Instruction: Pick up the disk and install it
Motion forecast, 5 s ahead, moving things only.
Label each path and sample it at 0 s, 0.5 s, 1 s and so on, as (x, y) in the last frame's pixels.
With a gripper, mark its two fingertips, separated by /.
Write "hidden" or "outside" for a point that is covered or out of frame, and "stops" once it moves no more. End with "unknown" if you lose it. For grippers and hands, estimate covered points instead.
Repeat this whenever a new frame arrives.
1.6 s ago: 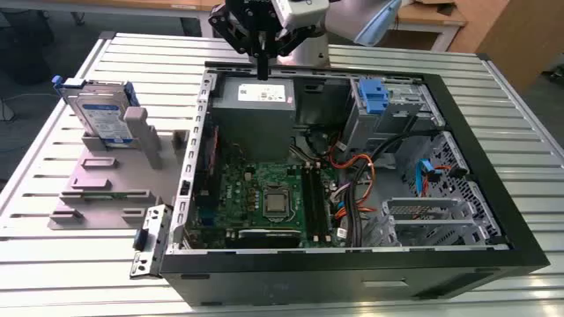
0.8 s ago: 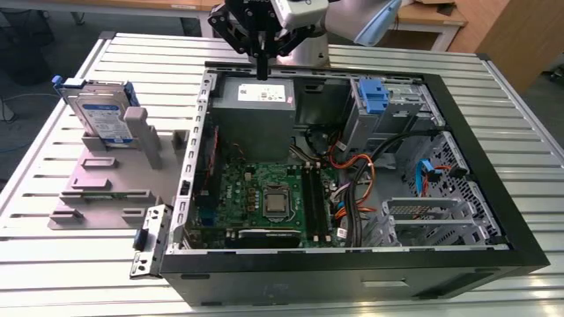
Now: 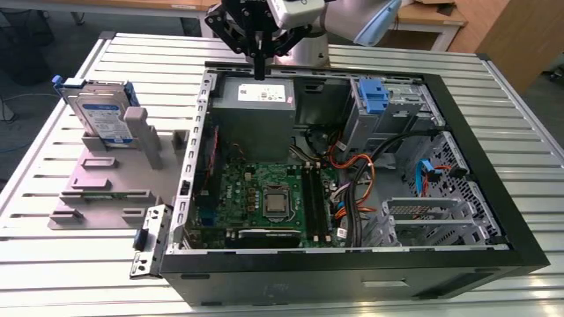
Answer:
black robot gripper: (256, 78)/(262, 78) (255, 78)/(260, 78) (253, 78)/(259, 78) (252, 78)/(257, 78) (250, 78)/(255, 78) (248, 78)/(254, 78) (246, 77)/(252, 77) (244, 77)/(249, 77) (242, 76)/(247, 76) stops

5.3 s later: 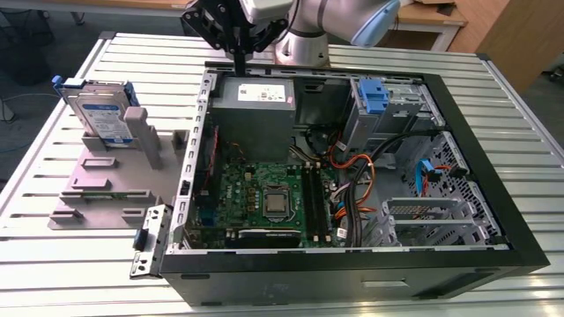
black robot gripper: (238, 75)/(243, 75) (235, 75)/(240, 75) (233, 74)/(238, 74) (230, 73)/(236, 73) (228, 73)/(233, 73) (226, 72)/(232, 72) (225, 72)/(230, 72) (223, 72)/(228, 72) (222, 71)/(227, 71) stops

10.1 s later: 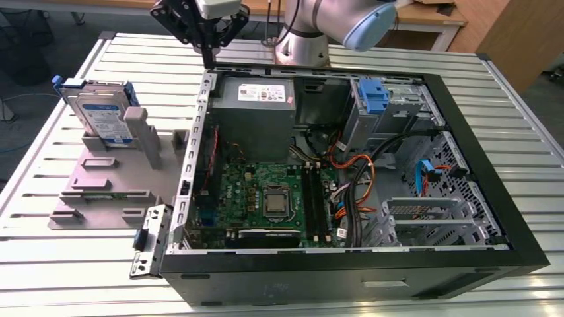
black robot gripper: (206, 68)/(211, 68) (206, 68)/(211, 68) (205, 68)/(210, 68) (205, 68)/(210, 68) (205, 68)/(210, 68) (202, 68)/(207, 68) (195, 68)/(200, 68) (188, 67)/(193, 67) (181, 67)/(186, 67) (175, 67)/(181, 67) (170, 67)/(175, 67)

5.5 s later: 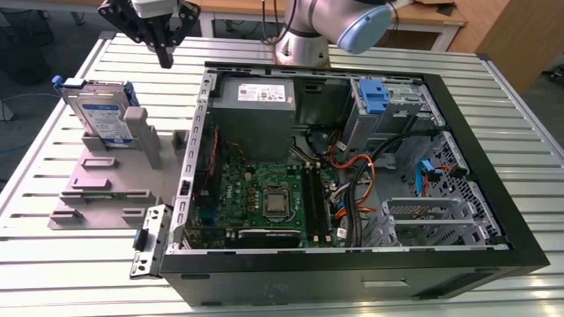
black robot gripper: (164, 67)/(169, 67) (158, 67)/(163, 67) (152, 67)/(157, 67) (149, 67)/(154, 67) (146, 67)/(151, 67) (144, 67)/(150, 67) (144, 67)/(149, 67) (142, 67)/(147, 67) (137, 67)/(143, 67) (133, 67)/(138, 67) (129, 67)/(134, 67)

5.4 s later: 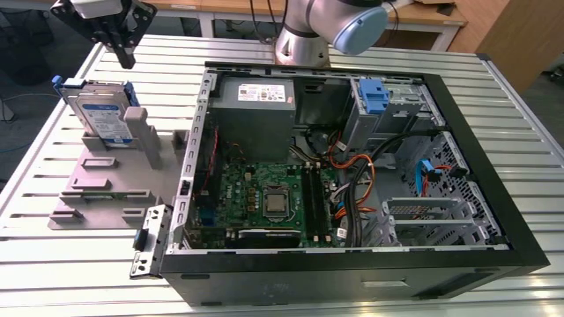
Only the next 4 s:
black robot gripper: (125, 67)/(130, 67) (119, 67)/(124, 67) (113, 67)/(118, 67) (107, 68)/(112, 68) (100, 68)/(106, 68) stops

